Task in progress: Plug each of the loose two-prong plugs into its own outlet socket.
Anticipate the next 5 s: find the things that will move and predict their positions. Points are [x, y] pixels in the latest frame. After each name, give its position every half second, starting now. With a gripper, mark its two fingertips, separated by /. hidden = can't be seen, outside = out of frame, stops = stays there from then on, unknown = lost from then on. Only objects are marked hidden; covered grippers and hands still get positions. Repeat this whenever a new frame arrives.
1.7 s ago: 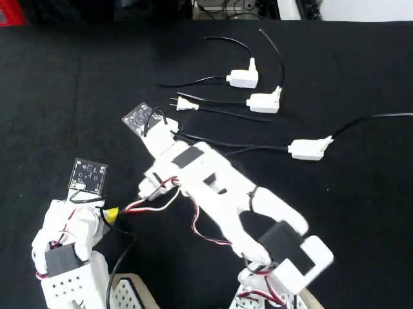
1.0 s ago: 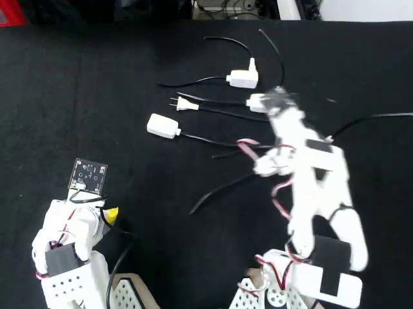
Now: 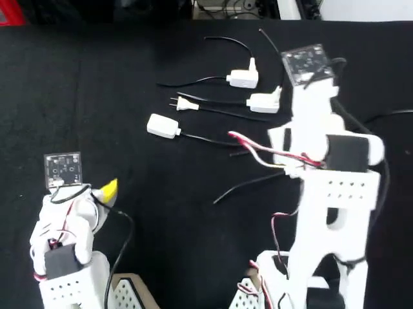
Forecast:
white outlet socket with black cord: [163, 126] [163, 126] [163, 127] [162, 135] [161, 148] [159, 161] [159, 161] [159, 161] [161, 168] [161, 178] [161, 179]
left gripper: [117, 179]/[110, 180] [149, 138]/[141, 137] [164, 115]/[144, 128] [160, 117]/[136, 133] [150, 127]/[133, 134] [139, 136]/[130, 135] [149, 135]/[132, 144] [162, 139]/[139, 156] [163, 158]/[136, 171] [153, 169]/[139, 172] [138, 176]/[116, 176]
right gripper: [303, 119]/[319, 119] [279, 129]/[294, 128] [269, 133]/[284, 132] stops

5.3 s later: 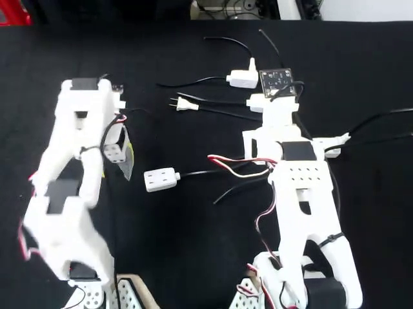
white outlet socket with black cord: [161, 180] [161, 180] [160, 179] [158, 179] [135, 176] [120, 173] [128, 178] [123, 189] [114, 196] [114, 198] [118, 201]
left gripper: [129, 180]/[103, 178] [198, 194]/[148, 187] [188, 192]/[143, 186] [179, 189]/[137, 186] [150, 187]/[114, 183] [127, 191]/[105, 179] [143, 189]/[116, 178] [134, 190]/[108, 187] [121, 191]/[100, 192] [133, 194]/[110, 191] [153, 191]/[120, 185]

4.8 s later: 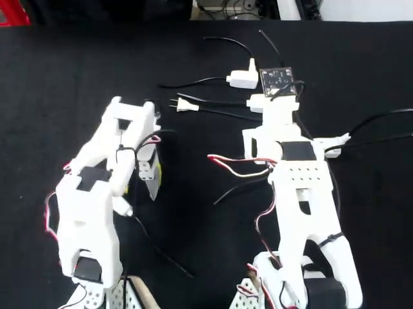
white outlet socket with black cord: [118, 201] [118, 201] [118, 201] [118, 201] [131, 190] [145, 179] [156, 171] [156, 171] [156, 171] [156, 171] [163, 183]
left gripper: [154, 200]/[125, 193] [152, 177]/[113, 173] [121, 195]/[87, 200] [136, 210]/[101, 210] [141, 204]/[116, 193] [147, 198]/[131, 177] [154, 198]/[145, 166] [164, 210]/[148, 174] [165, 175]/[140, 161] [164, 158]/[137, 162] [173, 193]/[154, 176]

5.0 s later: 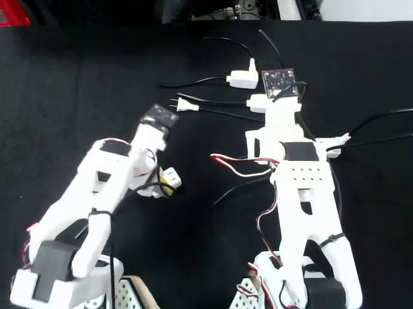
white two-prong plug with black cord: [186, 104] [186, 104] [186, 104] [186, 104] [186, 104] [186, 105] [186, 120] [191, 149] [206, 155] stops
left gripper: [173, 193]/[154, 176] [139, 158]/[106, 154] [121, 193]/[110, 192] [122, 200]/[115, 199] [122, 203]/[117, 202] [124, 205]/[119, 203] stops
right gripper: [274, 133]/[288, 132] [269, 133]/[284, 131] [239, 131]/[251, 119] [237, 127]/[242, 111] [235, 124]/[237, 110] [235, 120]/[236, 114] [237, 129]/[237, 123] [241, 145]/[240, 140] [250, 152]/[253, 144] [239, 149]/[254, 143] [220, 151]/[238, 156]

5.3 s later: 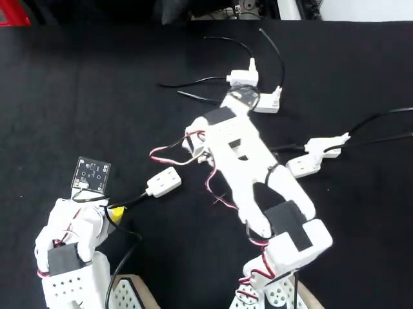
right gripper: [209, 153]/[228, 164] [209, 153]/[225, 164] [215, 154]/[224, 162] [211, 161]/[220, 161] [211, 179]/[218, 172] [212, 173]/[218, 166] [206, 162]/[215, 153] [199, 161]/[209, 150] [194, 160]/[206, 147] [195, 161]/[206, 149] [195, 161]/[206, 151]

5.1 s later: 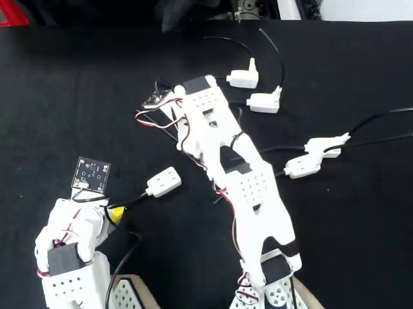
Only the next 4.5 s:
left gripper: [124, 207]/[119, 206] [124, 207]/[119, 206] [124, 207]/[119, 206] [124, 207]/[119, 206] [135, 191]/[114, 189] [153, 165]/[107, 161] [148, 159]/[103, 157] [149, 156]/[107, 155] [153, 160]/[111, 157] [156, 165]/[114, 163]
right gripper: [195, 162]/[206, 151] [199, 166]/[207, 156] [199, 166]/[206, 159] [194, 150]/[201, 143] [181, 152]/[189, 145] [163, 165]/[171, 159] [166, 164]/[174, 158] [165, 175]/[172, 168] [163, 183]/[170, 176] [163, 183]/[170, 176]

